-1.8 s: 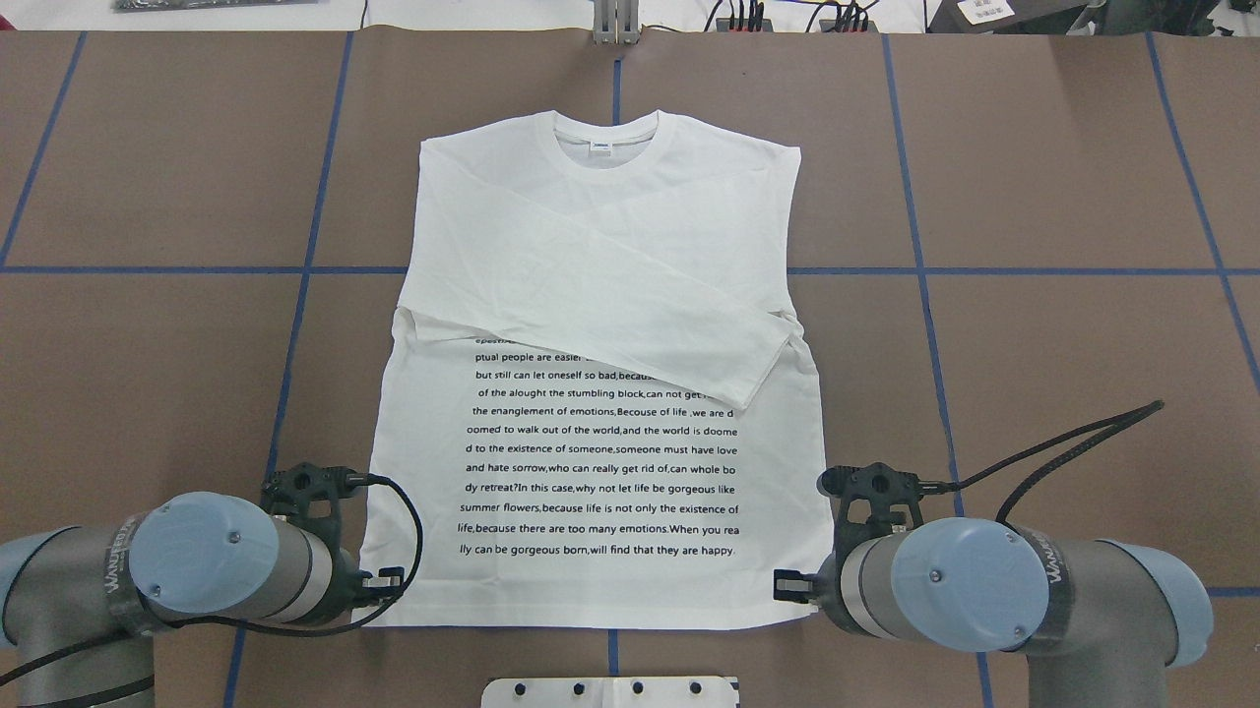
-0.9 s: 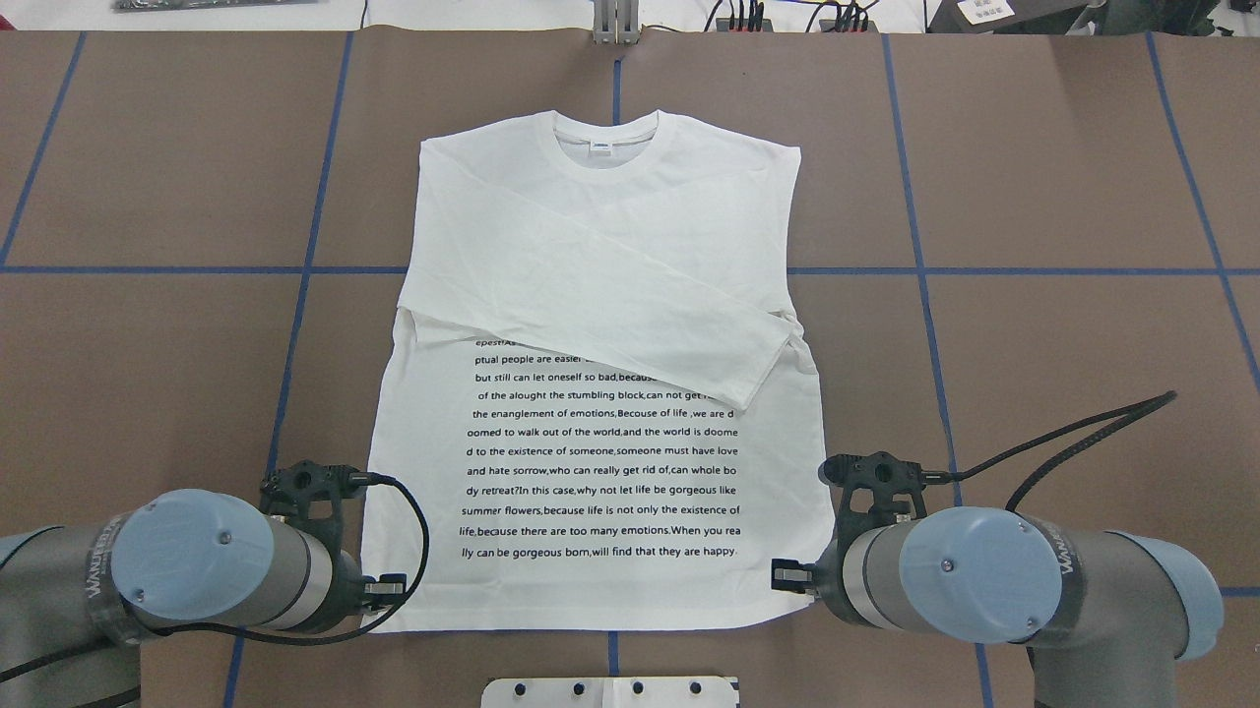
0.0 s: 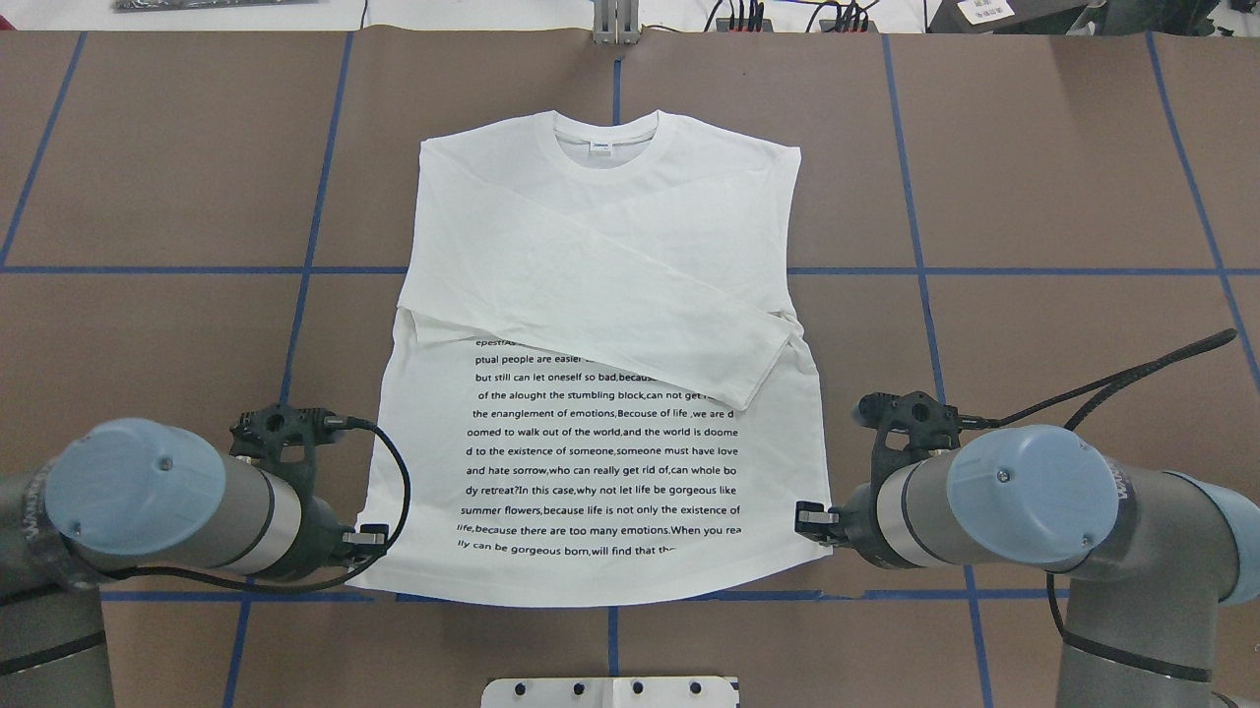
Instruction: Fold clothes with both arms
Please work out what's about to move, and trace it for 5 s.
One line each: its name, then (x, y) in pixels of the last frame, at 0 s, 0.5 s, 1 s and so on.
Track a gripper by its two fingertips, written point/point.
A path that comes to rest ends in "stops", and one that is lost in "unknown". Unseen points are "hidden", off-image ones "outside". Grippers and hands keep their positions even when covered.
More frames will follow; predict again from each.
white printed T-shirt: (601, 368) (599, 344) (598, 342) (598, 337) (594, 380) (590, 424) (585, 443) (586, 403) (587, 374) (587, 346) (585, 338)
robot's left gripper: (359, 558)/(361, 558) (346, 521)/(348, 521) (345, 506)/(347, 506) (331, 483)/(333, 483) (327, 530)/(329, 530) (298, 610)/(301, 610) (293, 640)/(296, 640) (322, 561)/(325, 560) (334, 445)/(336, 445) (342, 357)/(344, 356) (351, 302)/(353, 302)
robot's right gripper: (824, 536)/(827, 536) (834, 511)/(837, 512) (833, 500)/(835, 501) (833, 498)/(836, 498) (839, 535)/(842, 536) (863, 583)/(866, 583) (871, 589)/(874, 589) (854, 507)/(857, 508) (822, 414)/(825, 415) (807, 326)/(810, 327) (789, 281)/(792, 282)

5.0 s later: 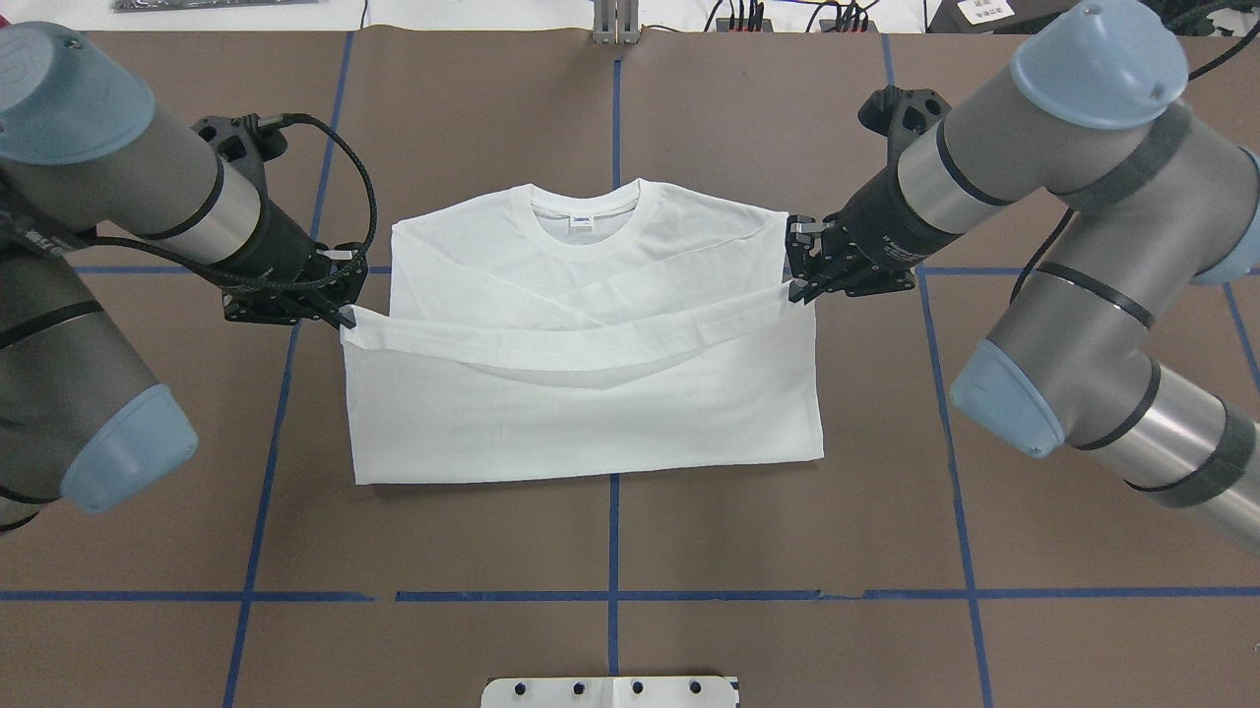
white printed T-shirt: (585, 338) (585, 330) (587, 324) (590, 319) (590, 315) (585, 310) stops
robot's left gripper: (351, 305)/(353, 304) (349, 272)/(351, 271) (364, 256)/(366, 255) (374, 225)/(376, 224) (384, 209)/(385, 209) (383, 207)/(385, 206) (381, 205)/(383, 204) (385, 202)/(387, 201) (370, 202)/(403, 189) (345, 197)/(410, 171) (335, 197)/(402, 170)
robot's right gripper: (789, 282)/(791, 283) (805, 272)/(808, 273) (805, 258)/(807, 258) (809, 234)/(811, 235) (799, 215)/(801, 216) (782, 202)/(784, 203) (781, 196)/(784, 197) (778, 193)/(780, 193) (762, 184)/(795, 194) (756, 208)/(824, 227) (756, 342)/(826, 357)

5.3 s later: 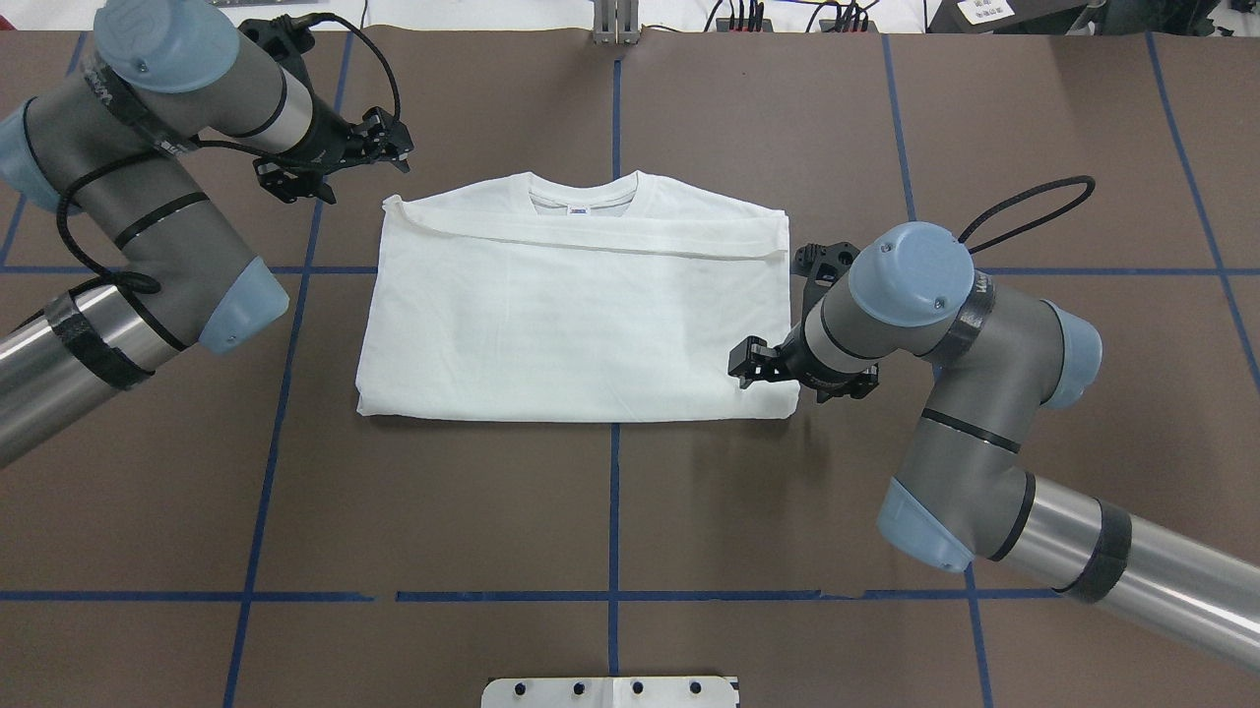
white printed T-shirt: (579, 303) (579, 303) (580, 303) (632, 337) (684, 371) (737, 446) (762, 506) (766, 518) stops
robot's left gripper: (336, 195)/(403, 168) (338, 193)/(406, 166) (338, 193)/(406, 165) (341, 190)/(409, 163) (345, 184)/(413, 156) (342, 180)/(410, 152) (342, 180)/(410, 152) (359, 188)/(428, 160) (444, 324)/(515, 293) (503, 498)/(573, 459) (508, 534)/(574, 496)
robot's right gripper: (746, 380)/(816, 393) (743, 402)/(808, 412) (774, 405)/(780, 406) (829, 409)/(831, 410) (897, 476)/(898, 477) (902, 652)/(904, 652) outside (825, 670)/(895, 673) (787, 456)/(868, 477) (798, 369)/(877, 397) (799, 365)/(879, 393)

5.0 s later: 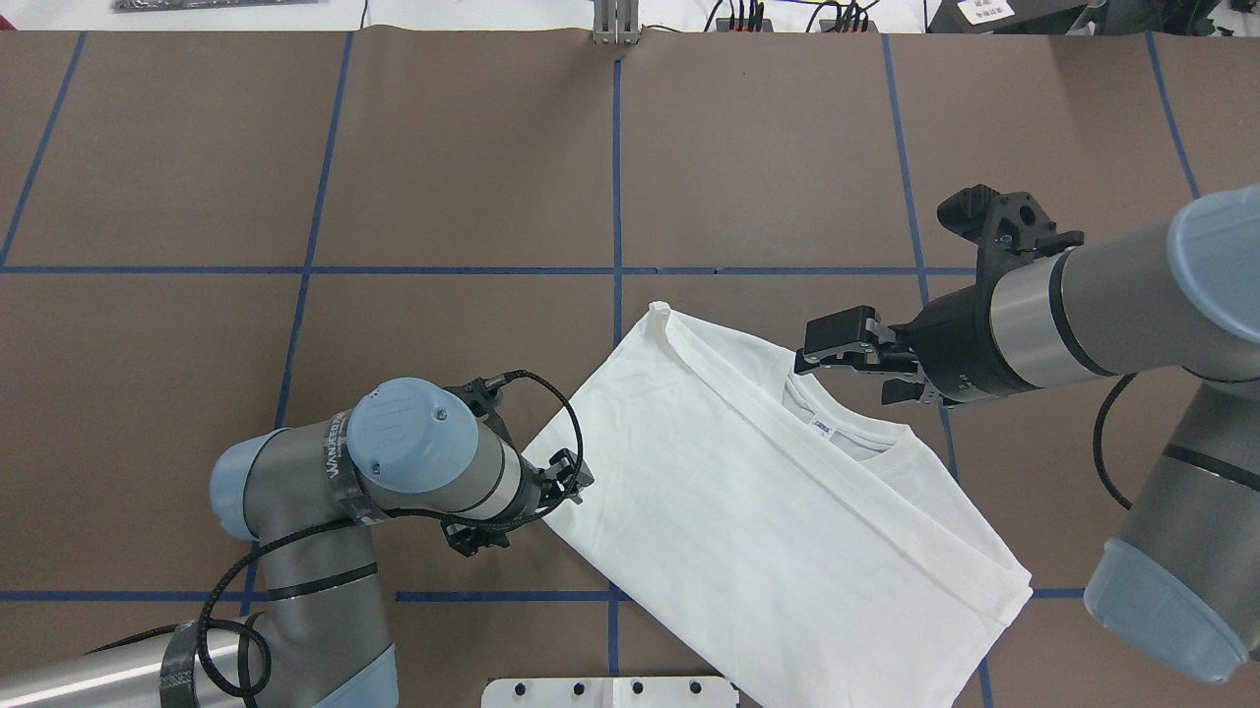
white printed T-shirt: (768, 519) (768, 519) (768, 519) (766, 516) (726, 472) (680, 412) (633, 342) (618, 319) stops
robot's left gripper: (508, 534)/(574, 496) (503, 520)/(566, 484) (511, 512)/(558, 484) (535, 471)/(538, 469) (503, 373)/(506, 371) (496, 272)/(499, 271) (503, 168)/(506, 167) (501, 129)/(514, 124) (437, 95)/(493, 71) (366, 141)/(431, 121) (354, 237)/(426, 220)
robot's right gripper: (799, 365)/(879, 393) (800, 365)/(879, 393) (801, 365)/(880, 393) (803, 364)/(883, 393) (802, 364)/(881, 392) (801, 360)/(880, 389) (802, 359)/(880, 387) (802, 358)/(880, 386) (781, 353)/(859, 373) (722, 362)/(803, 365) (661, 408)/(737, 395)

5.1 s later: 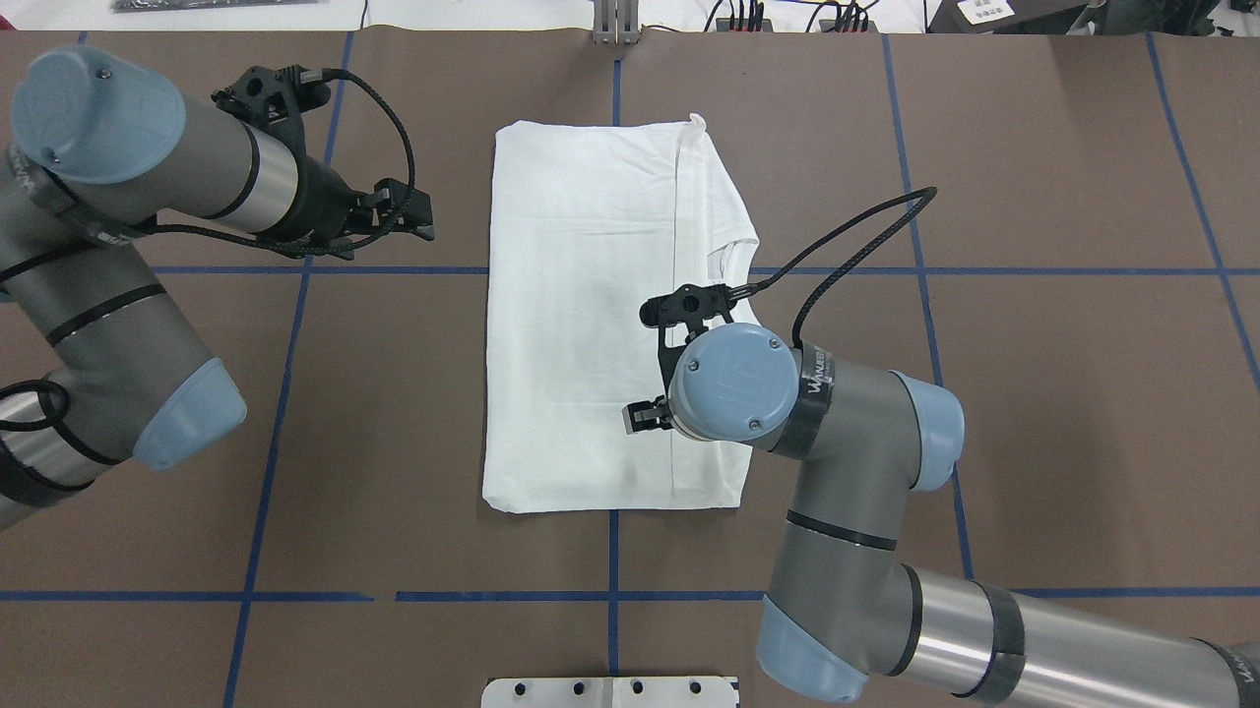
robot's left gripper: (356, 251)/(429, 233) (357, 269)/(432, 251) (361, 277)/(435, 259) (367, 284)/(441, 265) (375, 288)/(448, 269) (387, 303)/(460, 283) (397, 309)/(470, 288) stops
robot's right gripper: (653, 419)/(728, 402) (644, 456)/(714, 432) (660, 472)/(730, 448) (667, 483)/(736, 457) (676, 482)/(746, 457) (700, 473)/(771, 447) (749, 469)/(818, 440) (778, 455)/(850, 424) (712, 442)/(783, 411) (687, 475)/(757, 442) (680, 481)/(748, 448)

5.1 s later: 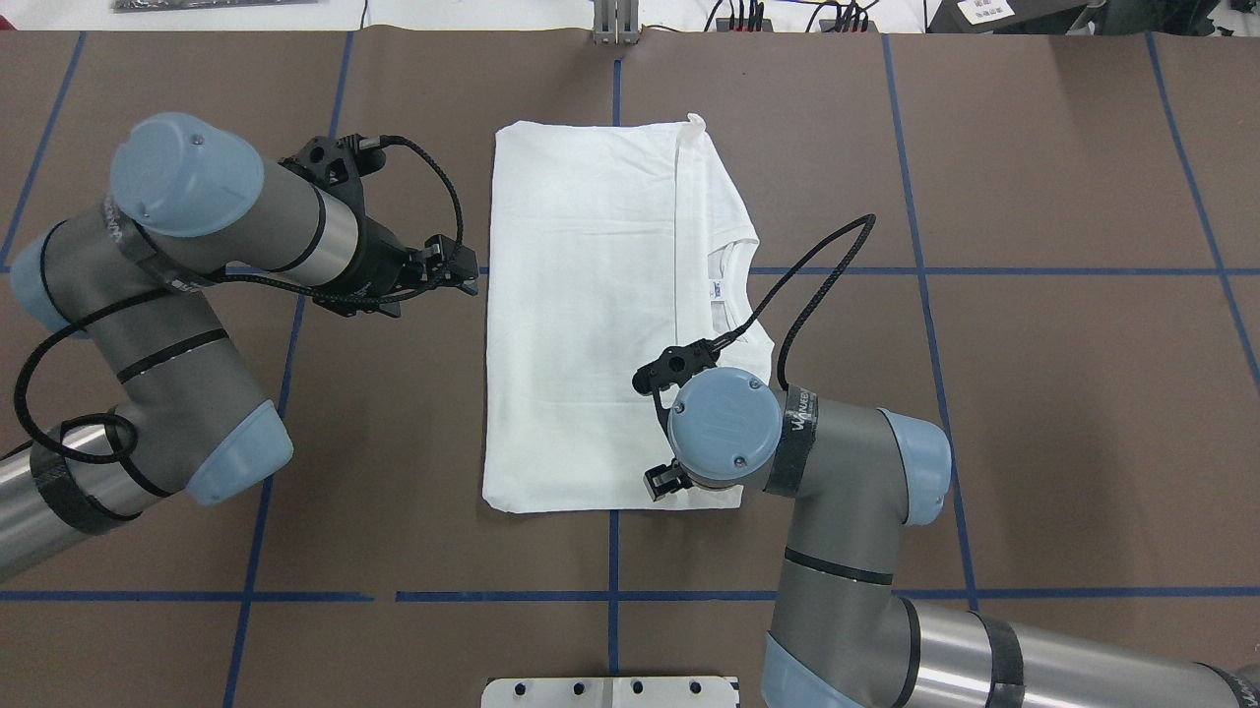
robot's right gripper: (678, 481)/(745, 448) (682, 482)/(747, 450) (701, 471)/(768, 440) (755, 468)/(822, 438) (788, 443)/(860, 416) (696, 416)/(767, 389) (668, 444)/(736, 415) (685, 456)/(751, 427) (689, 458)/(756, 430) (707, 437)/(773, 410) (740, 429)/(808, 403)

